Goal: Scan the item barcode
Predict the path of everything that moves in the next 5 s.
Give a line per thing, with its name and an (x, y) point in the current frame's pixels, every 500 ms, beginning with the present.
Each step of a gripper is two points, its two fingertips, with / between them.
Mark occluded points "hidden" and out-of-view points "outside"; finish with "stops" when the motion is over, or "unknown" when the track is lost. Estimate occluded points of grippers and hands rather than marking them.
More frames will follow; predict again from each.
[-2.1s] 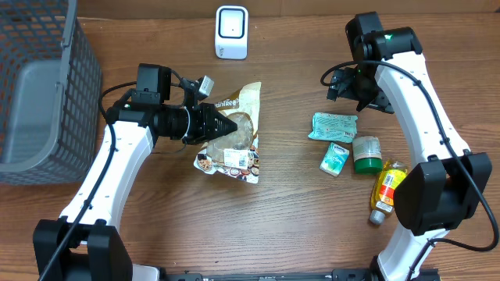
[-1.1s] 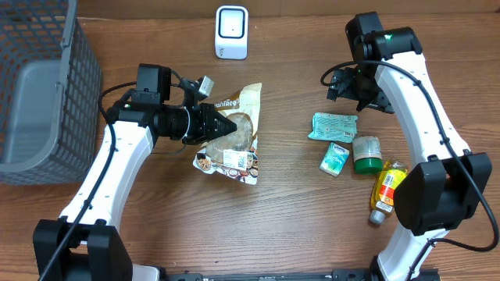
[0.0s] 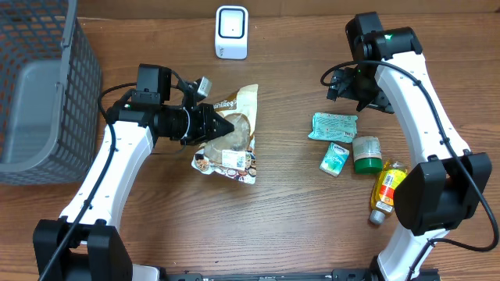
tan and clear snack pouch: (231, 137) (217, 115) (212, 61) (219, 27) (228, 14) (232, 9) (245, 18) (265, 63) (268, 115) (273, 135) (279, 154)
robot's left gripper: (230, 128)/(230, 128) (217, 121)/(217, 121) (200, 44)/(200, 44) outside outside outside outside (261, 56)/(261, 57) (271, 123)/(273, 124) (274, 144)/(284, 144) (261, 133)/(298, 132)

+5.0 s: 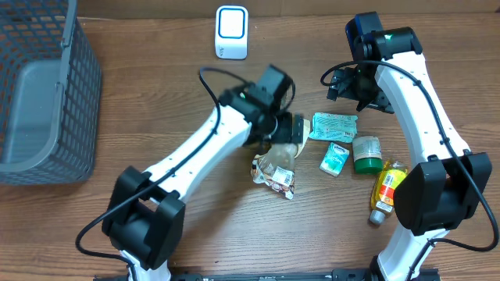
robot's left gripper: (261, 133)/(298, 132) (223, 104)/(261, 96) (177, 105)/(215, 92) stops
robot's right gripper: (338, 98)/(377, 108) (338, 98)/(377, 108) (338, 98)/(377, 108) (338, 98)/(377, 108) (338, 98)/(377, 108) (336, 98)/(376, 108) (337, 85)/(383, 96) (375, 93)/(426, 107) (426, 148)/(479, 161) (410, 178)/(455, 186) (396, 173)/(433, 177)

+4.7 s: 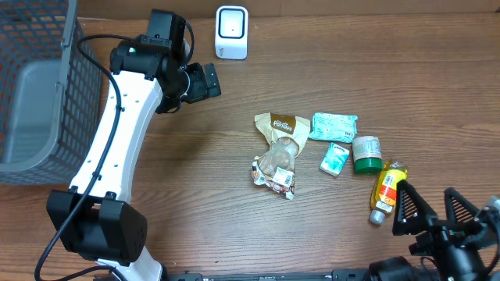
robot's right gripper: (402, 181)/(443, 188) (396, 162)/(433, 161) (392, 157)/(426, 145) (378, 153)/(410, 144) (359, 152)/(390, 151) (352, 157)/(387, 157) stops

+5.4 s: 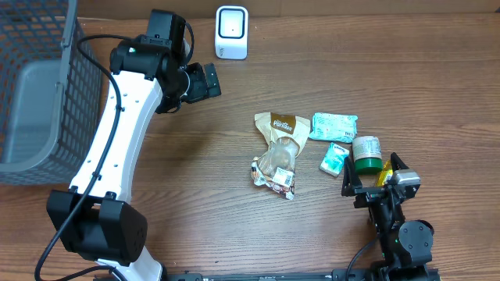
robot's left gripper: (177, 102)/(215, 89) (177, 102)/(215, 89) (178, 104)/(215, 91) (176, 131)/(213, 119) (174, 147)/(210, 136) (175, 164)/(209, 154) (179, 138)/(213, 140) (176, 135)/(213, 144) (170, 147)/(208, 157) (165, 156)/(204, 166) (158, 163)/(197, 170)

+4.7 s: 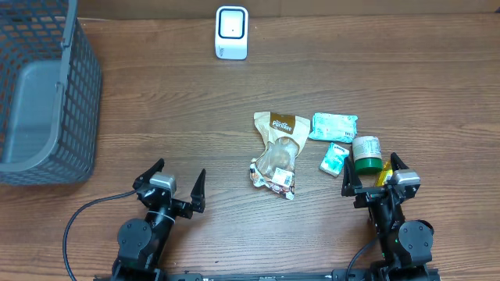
robot's left gripper: (163, 161)/(201, 170) (154, 163)/(194, 169) (150, 163)/(190, 167) stops

